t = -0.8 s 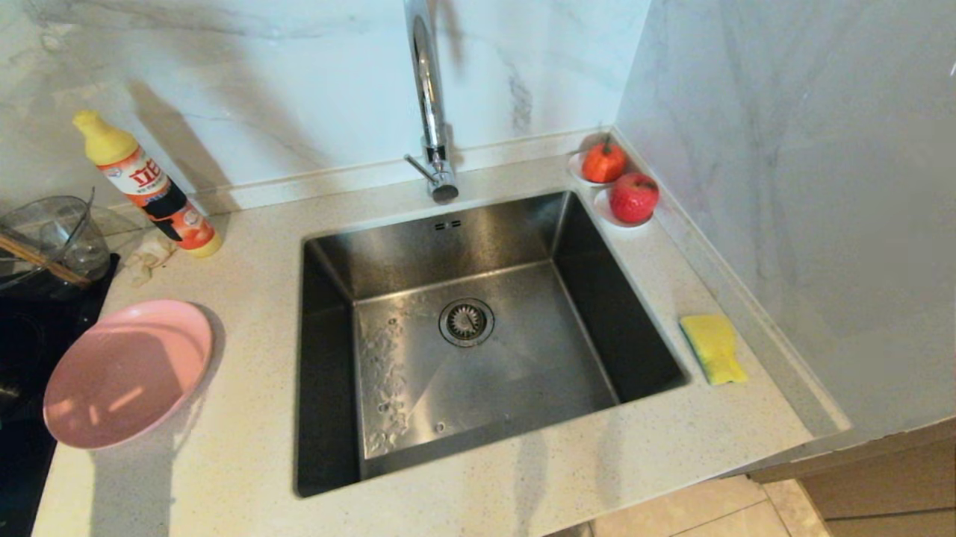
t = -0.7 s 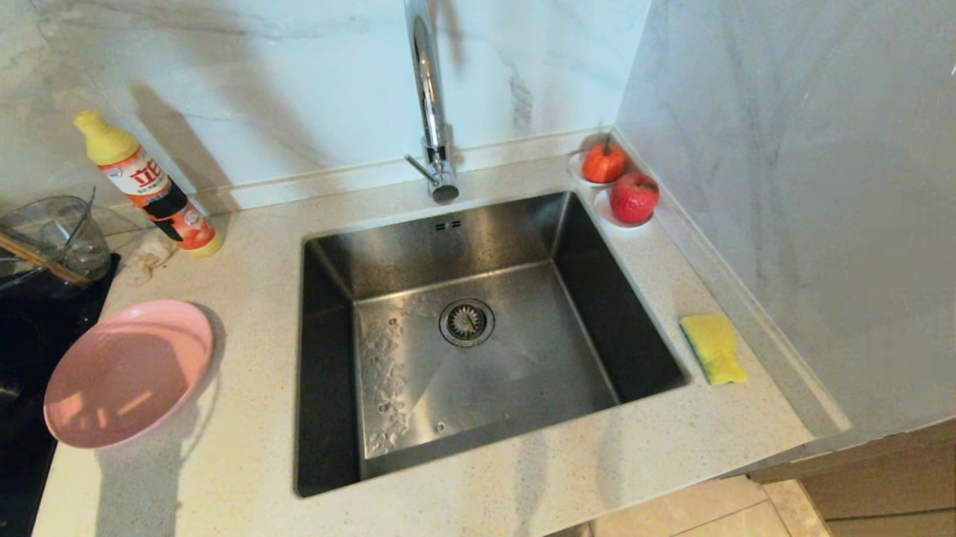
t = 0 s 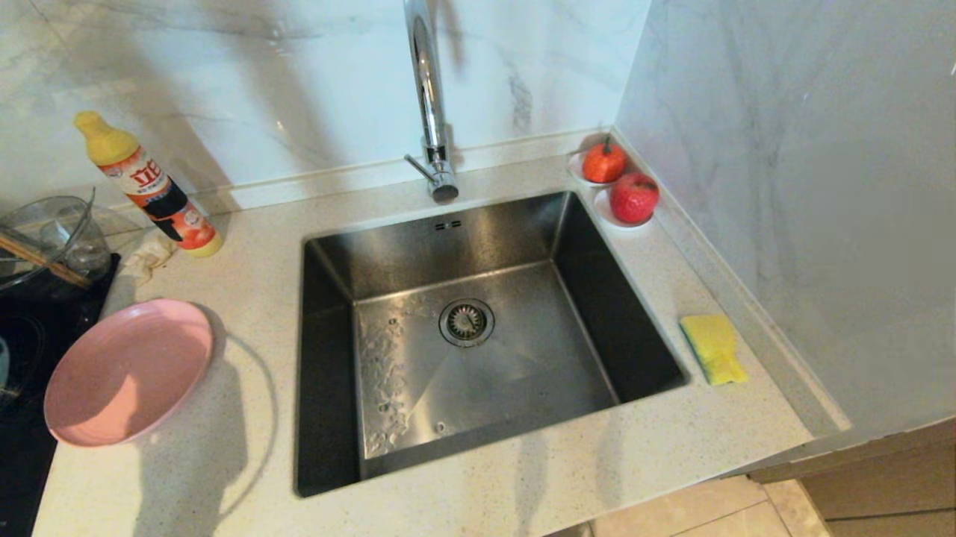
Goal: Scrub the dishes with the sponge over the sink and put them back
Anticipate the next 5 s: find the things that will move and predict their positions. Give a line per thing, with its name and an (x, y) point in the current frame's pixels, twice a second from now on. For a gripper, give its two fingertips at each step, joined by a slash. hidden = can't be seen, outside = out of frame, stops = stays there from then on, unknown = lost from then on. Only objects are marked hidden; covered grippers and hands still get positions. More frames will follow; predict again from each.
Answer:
blue bowl: (0, 367) (28, 360) (70, 345) (109, 338) (112, 345) stops
robot's left gripper: outside (76, 332)/(78, 331) (122, 325)/(124, 325) (160, 322)/(162, 321) (161, 329)/(163, 329) (157, 333)/(168, 331) (129, 323)/(184, 307) (117, 263)/(166, 247) (153, 188)/(154, 187) (44, 212)/(45, 212) outside

